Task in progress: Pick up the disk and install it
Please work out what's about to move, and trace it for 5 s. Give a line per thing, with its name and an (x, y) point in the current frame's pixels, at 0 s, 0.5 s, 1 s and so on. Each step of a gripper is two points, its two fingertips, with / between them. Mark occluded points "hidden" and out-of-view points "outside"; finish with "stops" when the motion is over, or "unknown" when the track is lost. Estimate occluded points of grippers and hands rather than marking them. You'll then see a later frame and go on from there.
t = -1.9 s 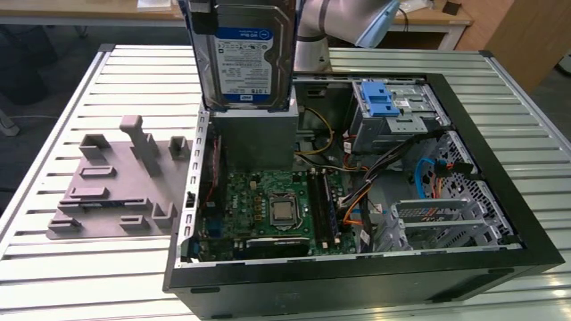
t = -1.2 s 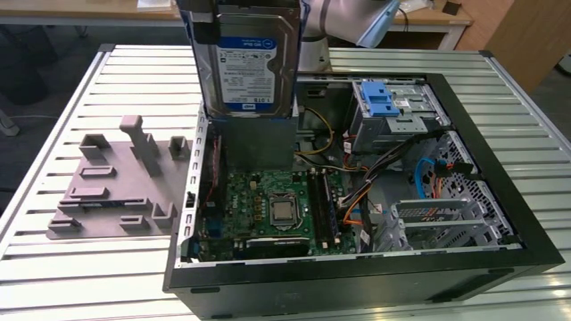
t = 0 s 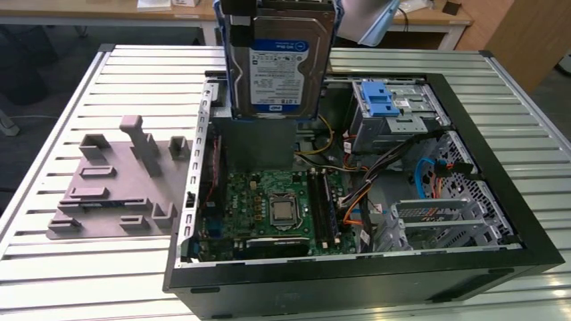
hard disk in blue caddy: (277, 62) (286, 63) (293, 65) (299, 67) (305, 68) (310, 71) (313, 75) (317, 80) (320, 86) (322, 89) (324, 92)
gripper: (245, 31)/(244, 46) (252, 33)/(252, 48) (261, 34)/(261, 49) (267, 35)/(267, 51) (272, 37)/(272, 53) (278, 40)/(279, 56) (281, 44)/(282, 60) (284, 51)/(285, 67) (285, 57)/(286, 74) (287, 60)/(288, 78) (288, 63)/(290, 81)

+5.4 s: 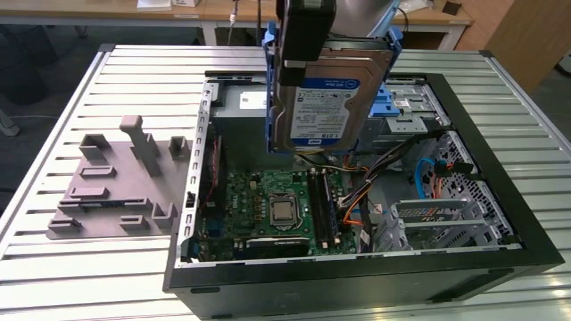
hard disk in blue caddy: (326, 95) (333, 97) (337, 99) (341, 104) (345, 111) (354, 116) (358, 118) (362, 119) (367, 123) (373, 127) (379, 131)
gripper: (290, 65)/(292, 84) (297, 67)/(299, 85) (303, 69)/(305, 87) (304, 74)/(307, 93) (307, 81)/(309, 101) (317, 86)/(320, 106) (322, 88)/(326, 109) (325, 89)/(328, 110) (329, 92)/(332, 113) (332, 95)/(336, 116) (341, 100)/(346, 122)

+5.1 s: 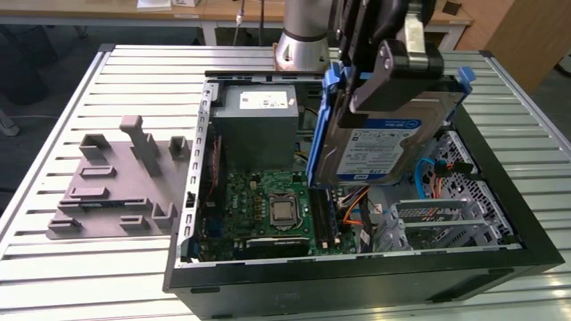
hard disk in blue caddy: (380, 132) (395, 134) (404, 138) (408, 143) (420, 145) (429, 148) (436, 152) (446, 156) (458, 159) (466, 160) (472, 162)
gripper: (344, 101)/(349, 123) (360, 103)/(366, 125) (371, 106)/(378, 128) (373, 112)/(380, 134) (384, 114)/(392, 137) (398, 117)/(406, 140) (403, 124)/(412, 146) (413, 128)/(422, 151) (426, 131)/(436, 154) (436, 133)/(447, 156) (445, 134)/(456, 157)

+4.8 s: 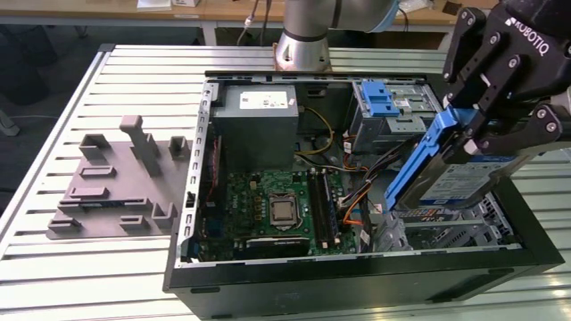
hard disk in blue caddy: (471, 161) (474, 163) (476, 165) (479, 167) (482, 169) (481, 172) (480, 174) (478, 175) (477, 177) stops
gripper: (442, 134)/(452, 157) (449, 135)/(460, 158) (452, 138)/(464, 160) (457, 140)/(468, 163) (457, 143)/(468, 165) (457, 146)/(468, 168) (455, 149)/(466, 171) (454, 151)/(464, 173) (452, 154)/(462, 176) (451, 156)/(461, 177) (449, 158)/(459, 180)

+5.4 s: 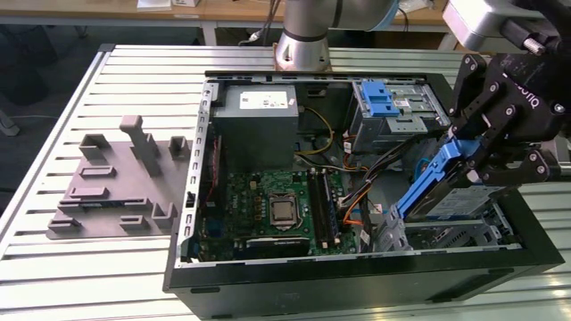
hard disk in blue caddy: (473, 182) (461, 193) (450, 205) (439, 216) (432, 223) stops
gripper: (448, 160)/(458, 181) (445, 159)/(458, 186) (443, 162)/(455, 189) (441, 167)/(452, 191) (442, 180)/(444, 184) (441, 185)/(441, 185) (439, 188)/(439, 188) (435, 192)/(436, 193) (432, 196)/(432, 197) (429, 200)/(429, 201) (426, 204)/(426, 204)

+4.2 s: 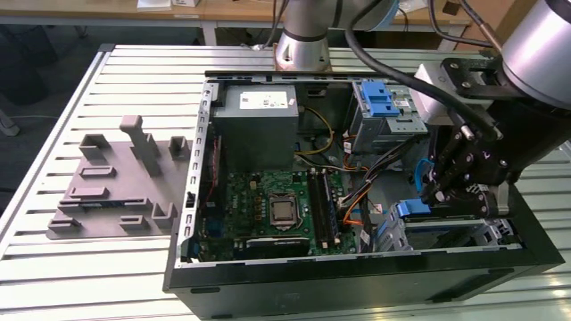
gripper: (431, 198)/(431, 198) (428, 202)/(428, 202) (425, 205)/(425, 205) (424, 206)/(424, 207) (425, 208)/(425, 208) (423, 210)/(423, 210) (422, 211)/(422, 212) (424, 209)/(424, 209) (425, 208)/(425, 208) stops

